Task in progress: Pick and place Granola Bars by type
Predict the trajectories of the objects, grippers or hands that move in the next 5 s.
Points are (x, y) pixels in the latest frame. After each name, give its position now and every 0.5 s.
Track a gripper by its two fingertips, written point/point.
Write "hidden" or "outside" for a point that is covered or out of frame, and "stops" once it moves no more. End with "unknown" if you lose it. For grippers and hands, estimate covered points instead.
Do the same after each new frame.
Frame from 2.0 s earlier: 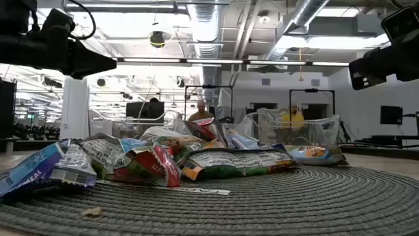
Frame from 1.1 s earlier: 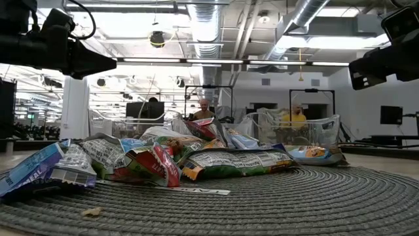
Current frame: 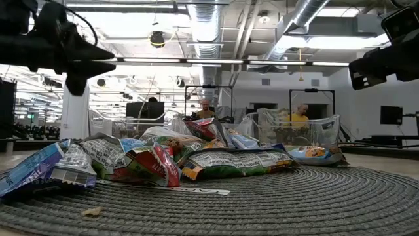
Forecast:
robot's left gripper: (115, 69)/(113, 59) (106, 60)/(101, 47) (105, 75)/(98, 67) (119, 101)/(107, 101) (123, 126)/(105, 129) (140, 90)/(127, 90) (125, 94)/(111, 95) (121, 128)/(105, 133) (118, 140)/(99, 147) (110, 148)/(90, 154) (102, 153)/(90, 157)

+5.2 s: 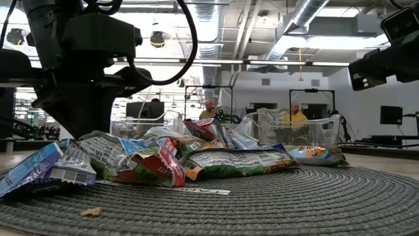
blue and red granola bar: (120, 147) (122, 143) (120, 127) (105, 117) hidden hidden hidden hidden hidden hidden (128, 118)
robot's left gripper: (98, 154)/(95, 155) (94, 145)/(93, 145) (108, 108)/(108, 108) (85, 100)/(85, 100) (84, 139)/(84, 140) (94, 144)/(96, 145) (113, 125)/(118, 125) (116, 138)/(124, 139) (111, 147)/(119, 148) (112, 155)/(118, 157) (127, 141)/(128, 141)

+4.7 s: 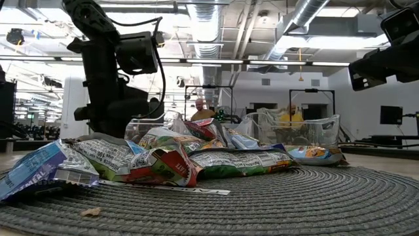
blue and red granola bar: hidden (128, 118) (149, 73) (147, 74) (141, 84) (135, 94) (125, 105) (118, 116) (116, 128) (118, 138) hidden
robot's left gripper: (115, 155)/(118, 155) (145, 117)/(146, 117) (159, 71)/(160, 71) (158, 72)/(159, 71) (168, 75)/(169, 74) (156, 89)/(158, 89) (129, 102)/(130, 102) (120, 119)/(121, 120) (119, 123)/(122, 123) (116, 122)/(124, 124) (133, 116)/(140, 117)

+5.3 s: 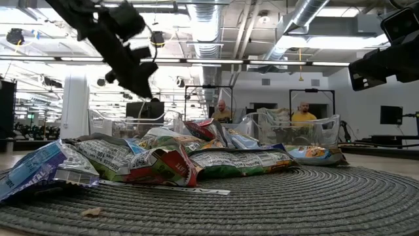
blue and purple granola bar: (46, 170) (46, 170) (46, 170) (46, 170) (46, 170) (49, 170) (60, 169) (74, 166) (83, 161) (85, 142) (156, 71)
robot's left gripper: (148, 96)/(153, 97) (160, 71)/(153, 69) (117, 65)/(96, 61) (87, 82)/(56, 79) (62, 90)/(10, 90) (62, 124)/outside (82, 155)/(34, 169) (92, 157)/(49, 169) (78, 161)/(59, 166) (71, 158)/(60, 160) (167, 59)/(159, 58)

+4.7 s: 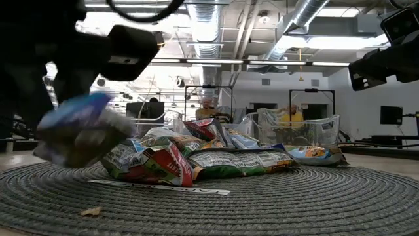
blue and purple granola bar: (84, 131) (204, 31) (239, 27) (255, 35) (237, 62) (218, 86) (208, 109) (200, 122) hidden hidden hidden
robot's left gripper: (85, 140)/(74, 142) outside outside (262, 31)/(263, 32) (234, 69)/(235, 70) (216, 85)/(218, 86) (211, 109)/(212, 109) (203, 123)/(205, 122) (202, 124)/(205, 123) (200, 124)/(206, 123) (215, 115)/(221, 113)

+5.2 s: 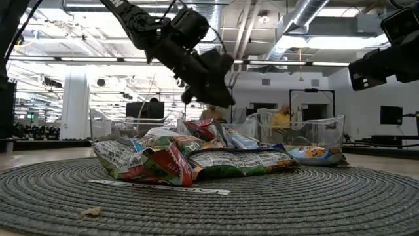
blue and purple granola bar: (253, 145) (253, 145) (253, 145) (253, 145) (253, 145) (253, 146) (252, 147) (254, 147) (265, 119) (260, 86) (245, 65)
robot's left gripper: (231, 106)/(235, 104) (253, 90)/(251, 93) (236, 107)/(230, 113) (249, 96)/(240, 101) (265, 114)/(257, 119) (260, 139)/(244, 148) (258, 150)/(240, 161) (252, 154)/(247, 157) (266, 126)/(264, 128) (260, 75)/(261, 75) (241, 74)/(242, 74)

